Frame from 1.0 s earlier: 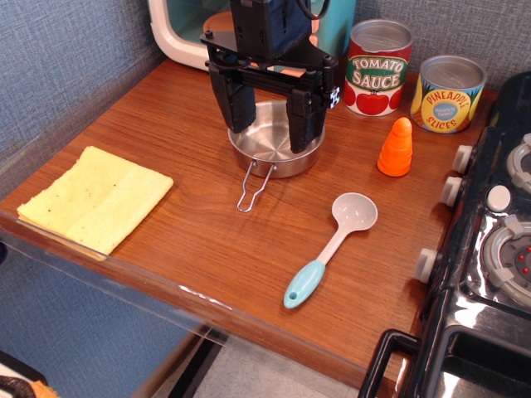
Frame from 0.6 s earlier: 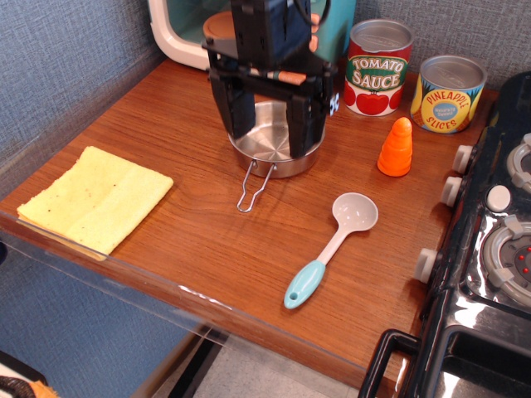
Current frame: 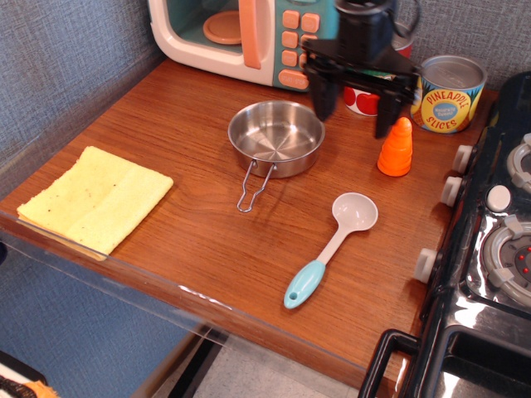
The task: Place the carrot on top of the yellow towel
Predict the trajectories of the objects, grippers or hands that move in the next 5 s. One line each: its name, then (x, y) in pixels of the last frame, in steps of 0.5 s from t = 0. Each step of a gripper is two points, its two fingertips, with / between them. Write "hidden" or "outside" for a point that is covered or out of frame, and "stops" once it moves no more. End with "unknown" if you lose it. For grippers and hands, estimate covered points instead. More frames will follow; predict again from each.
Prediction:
orange toy carrot: (397, 149) (397, 149) (397, 149) (397, 150) (397, 151) (325, 113) (200, 82) (112, 126) (96, 157) (86, 173) (76, 189)
black robot gripper: (323, 119)/(382, 137) (364, 134)/(422, 151) (367, 147)/(423, 163) (369, 149)/(421, 164) (378, 153)/(412, 163) (303, 112)/(341, 121) (173, 81)/(216, 88) (90, 135)/(128, 134) (74, 167)/(109, 164) (56, 177)/(105, 175) (39, 187)/(101, 186)

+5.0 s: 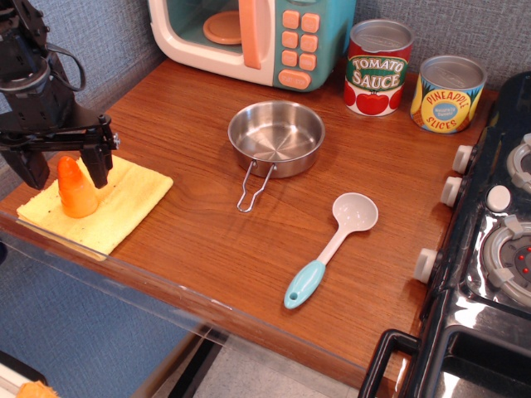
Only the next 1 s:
black robot gripper: (39, 187)/(101, 186) (80, 151)/(135, 160) (122, 114)/(169, 134)

